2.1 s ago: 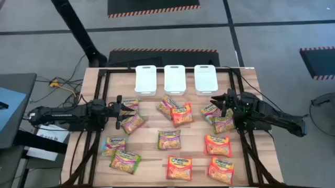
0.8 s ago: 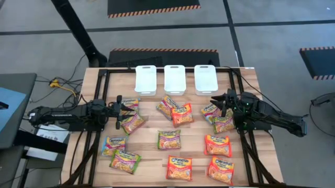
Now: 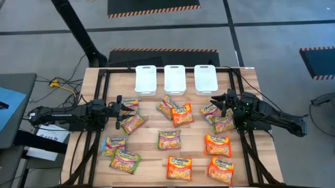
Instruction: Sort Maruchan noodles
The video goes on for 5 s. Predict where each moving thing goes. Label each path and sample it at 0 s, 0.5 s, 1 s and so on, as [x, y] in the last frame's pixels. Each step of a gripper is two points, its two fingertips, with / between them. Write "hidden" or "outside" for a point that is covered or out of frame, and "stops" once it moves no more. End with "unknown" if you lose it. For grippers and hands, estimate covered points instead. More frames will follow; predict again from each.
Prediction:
robot's left gripper: [135, 111]/[134, 115] [135, 111]/[134, 115] [135, 111]/[134, 115] [134, 111]/[135, 114] [134, 110]/[135, 113] [134, 103]/[134, 105] [133, 101]/[134, 103] [133, 102]/[134, 103] [131, 100]/[133, 103] [130, 97]/[132, 99] [129, 91]/[130, 93]
robot's right gripper: [210, 101]/[211, 97] [210, 101]/[211, 97] [210, 101]/[211, 97] [210, 101]/[211, 97] [210, 101]/[211, 97] [210, 100]/[211, 97] [210, 99]/[211, 96] [210, 98]/[211, 96] [210, 98]/[211, 96] [210, 98]/[211, 96] [214, 92]/[214, 89]

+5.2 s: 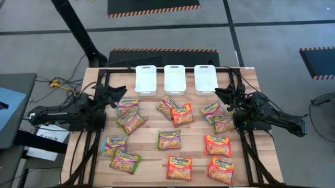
green and pink noodle packet: [131, 122] [131, 122] [131, 122] [131, 122] [131, 122] [131, 122] [131, 123] [132, 124] [136, 125] [140, 124] [144, 123]
robot's left gripper: [126, 86]/[127, 89] [125, 83]/[127, 86] [127, 93]/[131, 96] [129, 102]/[133, 104] [129, 108]/[134, 111] [129, 110]/[134, 112] [128, 114]/[133, 117] [133, 116]/[134, 117] [141, 117]/[141, 117] [146, 115]/[146, 115] [149, 116]/[149, 116]

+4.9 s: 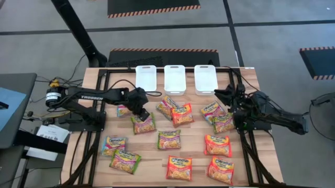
green and pink noodle packet: [143, 123] [144, 124] [145, 124] [146, 124] [146, 124] [146, 124] [145, 125] [145, 127] [148, 128] [154, 124] [155, 122]
robot's left gripper: [147, 116]/[147, 116] [149, 116]/[149, 116] [149, 117]/[149, 117] [148, 113]/[150, 116] [148, 108]/[151, 110] [148, 112]/[150, 114] [148, 117]/[150, 119] [148, 121]/[149, 123] [152, 123]/[152, 123] [158, 116]/[158, 116] [157, 113]/[157, 113]
robot's right gripper: [215, 93]/[214, 90] [210, 96]/[209, 93] [207, 97]/[207, 93] stops

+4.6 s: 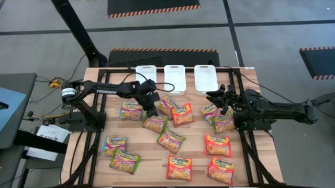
robot's left gripper: [158, 115]/[158, 115] [156, 112]/[156, 112] [145, 109]/[145, 109] [133, 121]/[133, 121] [127, 133]/[128, 135] [132, 133]/[134, 137] [135, 140]/[134, 144] [134, 143]/[133, 147] [130, 149]/[129, 153] [131, 149]/[130, 154] [130, 152]/[130, 156]
robot's right gripper: [206, 97]/[206, 92] [206, 97]/[205, 92] [205, 95]/[204, 91] [202, 96]/[201, 91] [199, 97]/[199, 92] [199, 98]/[198, 93] [199, 100]/[197, 95] [187, 110]/[186, 105] [181, 114]/[180, 109] [182, 114]/[180, 109] [183, 118]/[181, 112]

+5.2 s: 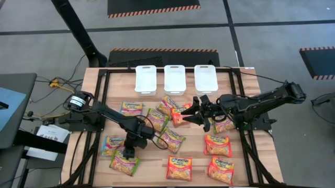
green and pink noodle packet: [125, 163] [124, 166] [125, 168] [130, 163] [139, 150] [141, 147] [142, 147] [143, 147] [145, 146] stops
robot's left gripper: [129, 155]/[128, 160] [128, 158]/[127, 162] [128, 163]/[128, 163] [135, 159]/[135, 159] [140, 145]/[140, 145] [142, 142]/[142, 142] [143, 143]/[143, 143] [143, 144]/[143, 144] [147, 144]/[147, 144] stops
robot's right gripper: [183, 118]/[181, 113] [182, 117]/[181, 112] [182, 115]/[181, 110] [182, 110]/[181, 105] [181, 96]/[180, 90] [185, 124]/[182, 118] [177, 147]/[174, 141] [168, 150]/[166, 145] [160, 147]/[158, 141] [159, 142]/[158, 136] [159, 145]/[158, 138]

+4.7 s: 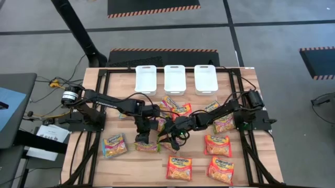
green and pink noodle packet: [147, 146] [147, 146] [148, 147] [150, 147] [151, 149] [158, 140] [171, 116] [185, 92] [200, 60] [205, 61] [203, 67]
robot's left gripper: [149, 144]/[149, 144] [149, 143]/[149, 143] [149, 143]/[149, 143] [151, 143]/[151, 143] [153, 140]/[153, 140] [157, 136]/[156, 138] [154, 121]/[153, 123] [157, 101]/[157, 104] [160, 94]/[160, 96] [161, 90]/[161, 93] [159, 81]/[159, 82]
robot's right gripper: [159, 142]/[158, 136] [159, 146]/[159, 139] [157, 145]/[157, 139] [155, 145]/[155, 141] [157, 144]/[157, 143] [161, 144]/[161, 143] [172, 130]/[172, 130] [190, 88]/[190, 88] [209, 55]/[210, 55] [211, 60]/[212, 60] [208, 66]/[208, 66]

